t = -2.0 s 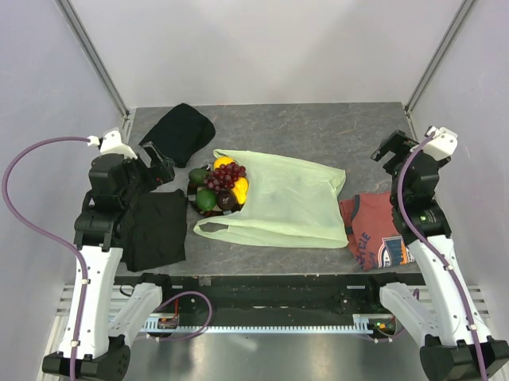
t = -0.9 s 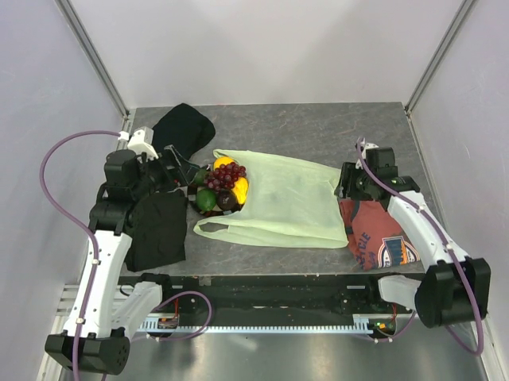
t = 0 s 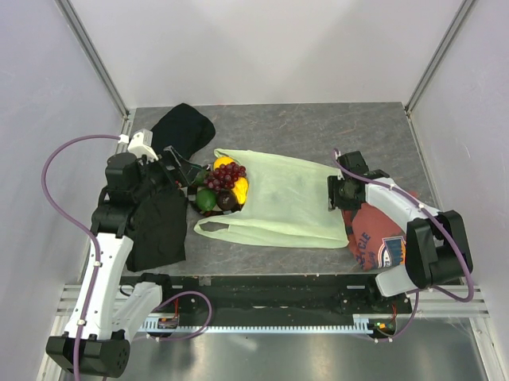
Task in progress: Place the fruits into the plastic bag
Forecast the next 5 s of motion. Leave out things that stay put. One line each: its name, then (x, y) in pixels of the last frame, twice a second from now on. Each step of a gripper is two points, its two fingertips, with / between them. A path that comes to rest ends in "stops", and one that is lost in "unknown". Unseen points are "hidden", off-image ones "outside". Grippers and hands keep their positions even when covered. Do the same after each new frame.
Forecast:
light green plastic bag: (283, 202) (282, 199) (302, 184) (320, 179) (324, 183) (324, 184) (319, 183) (304, 158) (290, 166) (276, 168) (275, 171)
robot's left gripper: (179, 172)/(199, 166) (179, 172)/(199, 166) (183, 173)/(202, 168) (216, 175)/(233, 177) (220, 169)/(237, 168) (208, 163)/(226, 159) (205, 163)/(222, 158) (222, 151)/(237, 150) (226, 142)/(239, 140) (247, 149)/(258, 146) (261, 146)/(270, 142)
robot's right gripper: (329, 209)/(344, 209) (332, 213)/(332, 213) (348, 178)/(348, 178) (374, 180)/(379, 180) (331, 158)/(352, 158) (282, 189)/(300, 185) (290, 189)/(290, 189) (294, 145)/(294, 145) (286, 156)/(286, 156) (279, 160)/(279, 160) (279, 164)/(279, 164)

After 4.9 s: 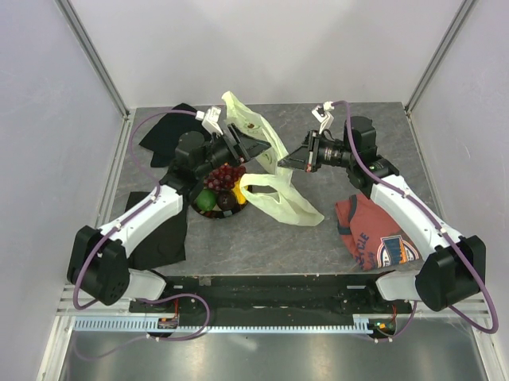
light green plastic bag: (275, 171) (278, 172) (285, 179) (284, 181) (282, 162) (287, 154) (290, 157) (288, 164) (287, 167) (286, 167) (282, 164)
robot's left gripper: (260, 147)/(269, 143) (267, 147)/(274, 143) (283, 147)/(283, 147) (281, 150)/(281, 150) (238, 148)/(238, 148) (227, 142)/(227, 142) (213, 144)/(216, 143) (241, 145)/(256, 155) (251, 156)/(268, 165) (257, 149)/(275, 157) (270, 142)/(270, 142)
robot's right gripper: (279, 163)/(279, 163) (279, 166)/(279, 166) (280, 170)/(282, 170) (290, 162)/(290, 162) (331, 146)/(331, 146) (348, 135)/(348, 135) (354, 130)/(354, 130) (330, 138)/(330, 138) (326, 138)/(326, 138) (323, 138)/(323, 138) (324, 127)/(325, 127)

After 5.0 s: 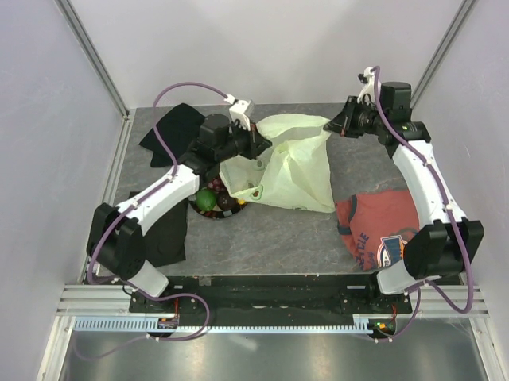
light green plastic bag: (282, 165) (260, 137) (256, 134) (252, 136) (241, 133) (232, 130) (232, 126) stops
robot's left gripper: (270, 142)/(270, 142) (252, 106)/(252, 106) (246, 95)/(246, 95) (234, 95)/(234, 95) (199, 93)/(199, 93) (211, 119)/(211, 119) (212, 101)/(212, 101) stops
robot's right gripper: (324, 127)/(325, 127) (297, 93)/(317, 91) (268, 124)/(293, 117) (274, 143)/(286, 140) (289, 110)/(313, 105) (255, 126)/(277, 120) (211, 174)/(224, 169) (219, 173)/(232, 170) (223, 178)/(233, 175) (224, 178)/(233, 176) (226, 178)/(229, 177)

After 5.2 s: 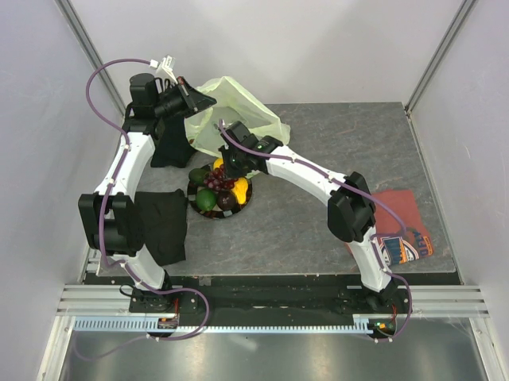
light green plastic bag: (234, 125) (234, 126) (235, 127) (235, 129) (238, 133) (243, 135) (248, 135) (253, 137) stops
bunch of red grapes: (224, 177) (221, 177) (211, 175) (214, 157) (233, 126) hidden hidden hidden (275, 150) (271, 152) (271, 152)
robot's left gripper: (216, 100)/(216, 100) (216, 100)/(216, 100) (215, 99)/(215, 99) (216, 99)/(216, 99) (218, 102)/(218, 102) (223, 106)/(223, 106) (233, 107)/(233, 107) (235, 112)/(235, 112) (235, 116)/(235, 116) stops
robot's right gripper: (226, 178)/(226, 178) (220, 173)/(220, 173) (212, 171)/(212, 171) (207, 150)/(207, 150) (232, 117)/(232, 117) (246, 105)/(247, 105) (270, 124)/(271, 124) (282, 138)/(282, 137) (264, 142)/(282, 138) (253, 136)/(269, 132) (236, 156)/(250, 152)

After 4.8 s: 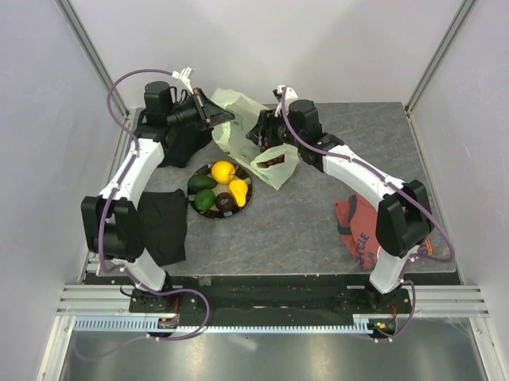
yellow pear: (239, 191) (239, 191) (239, 191) (239, 191) (239, 191) (239, 191) (244, 192) (248, 171) (247, 145) (244, 144) hidden
robot's right gripper: (247, 136)/(261, 133) (222, 178)/(236, 172) (229, 190)/(248, 183) (232, 182)/(251, 178) (231, 186)/(250, 183) (231, 186)/(246, 184) (235, 187)/(250, 184) (241, 165)/(256, 164) (243, 134)/(258, 137) (238, 134)/(254, 134) (244, 136)/(260, 135)

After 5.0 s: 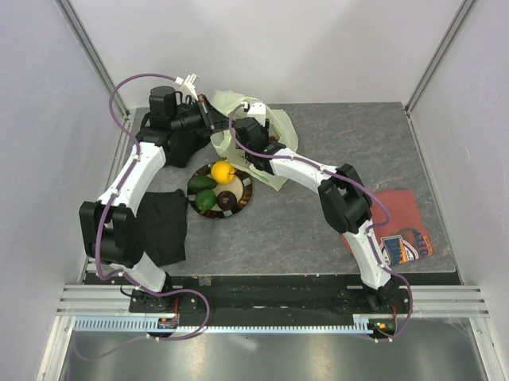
robot's left gripper: (236, 123)/(236, 123) (237, 124)/(237, 124) (237, 124)/(237, 124) (237, 124)/(237, 124) (237, 124)/(237, 124) (237, 124)/(237, 124) (237, 123)/(237, 123) (222, 79)/(222, 79) (228, 98)/(228, 98) (228, 103)/(228, 103) (228, 103)/(228, 103)
robot's right gripper: (244, 136)/(260, 135) (247, 139)/(267, 139) (245, 144)/(267, 141) (255, 144)/(276, 145) (266, 165)/(286, 166) (272, 173)/(284, 173) (283, 162)/(283, 162) (305, 93)/(305, 93) (305, 116)/(309, 117) (297, 114)/(318, 117) (223, 147)/(242, 140)

